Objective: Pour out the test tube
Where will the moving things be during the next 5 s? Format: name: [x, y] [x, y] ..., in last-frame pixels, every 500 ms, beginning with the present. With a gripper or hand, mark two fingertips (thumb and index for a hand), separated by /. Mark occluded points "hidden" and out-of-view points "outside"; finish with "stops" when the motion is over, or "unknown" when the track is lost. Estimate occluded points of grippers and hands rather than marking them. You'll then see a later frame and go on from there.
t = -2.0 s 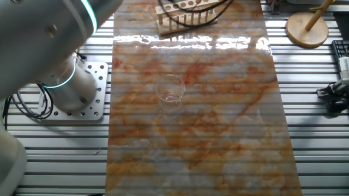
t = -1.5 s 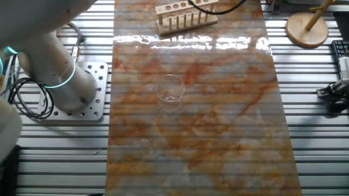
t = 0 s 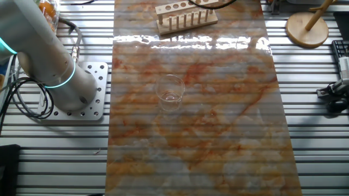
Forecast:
clear glass test tube: hidden [245, 3] [243, 7] [240, 12] [237, 17] [233, 20] [233, 25] [234, 42] [238, 54] [238, 64] [239, 64]
gripper: outside outside outside outside outside outside [232, 5]/[237, 5] [231, 21]/[236, 20] [234, 35]/[239, 34] [228, 45]/[233, 43] [231, 49]/[235, 47]

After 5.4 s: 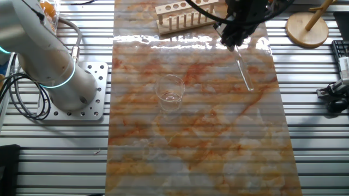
clear glass test tube: [241, 65] [241, 58] [241, 58] [240, 59] [239, 59] [233, 67] [233, 73] [239, 77] [236, 84] [234, 92] [232, 97]
gripper: [232, 47]/[236, 44] [234, 39]/[238, 37] [233, 40]/[238, 37] [233, 39]/[238, 37] [234, 39]/[239, 38] [227, 50]/[232, 48] [223, 53]/[228, 51] [230, 58]/[235, 56] [220, 76]/[225, 74] [225, 76]/[230, 74] [225, 74]/[231, 73]

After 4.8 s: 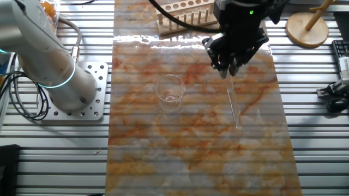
clear glass test tube: [232, 97] [232, 97] [230, 98] [228, 98] [225, 100] [222, 104] [231, 109] [235, 108] [241, 107] [243, 107] [251, 106]
clear plastic cup: [170, 93] [170, 93] [170, 93] [170, 93] [175, 92] [199, 88] [226, 83] [240, 83] [247, 84] stops
human hand with wristwatch: outside outside [275, 101]/[256, 111] [213, 82]/[196, 90] [199, 79]/[183, 87] [217, 77]/[206, 83] [243, 73]/[234, 80] [256, 74]/[249, 81] [268, 75]/[258, 83] [281, 75]/[267, 82] outside
gripper: [225, 74]/[231, 73] [226, 74]/[231, 73] [225, 75]/[230, 74] [225, 76]/[231, 76] [224, 80]/[230, 80] [222, 83]/[228, 83] [231, 89]/[237, 89] [233, 86]/[239, 86] [239, 84]/[244, 84] [245, 85]/[251, 85] [250, 82]/[255, 83]

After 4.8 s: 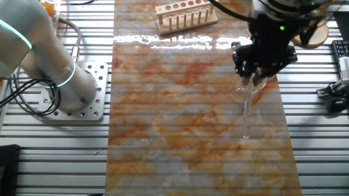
clear glass test tube: [248, 106] [256, 106] [260, 103] [263, 100] [262, 100] [263, 101] [264, 103] [264, 103] [263, 101] [261, 98] [260, 97]
gripper: [248, 82]/[254, 82] [256, 84]/[262, 85] [262, 83]/[267, 84] [264, 80]/[269, 81] [264, 81]/[269, 82] [267, 82]/[272, 84] [268, 83]/[273, 84] [265, 85]/[269, 86] [266, 82]/[270, 83] [264, 80]/[269, 82] [262, 80]/[266, 81]

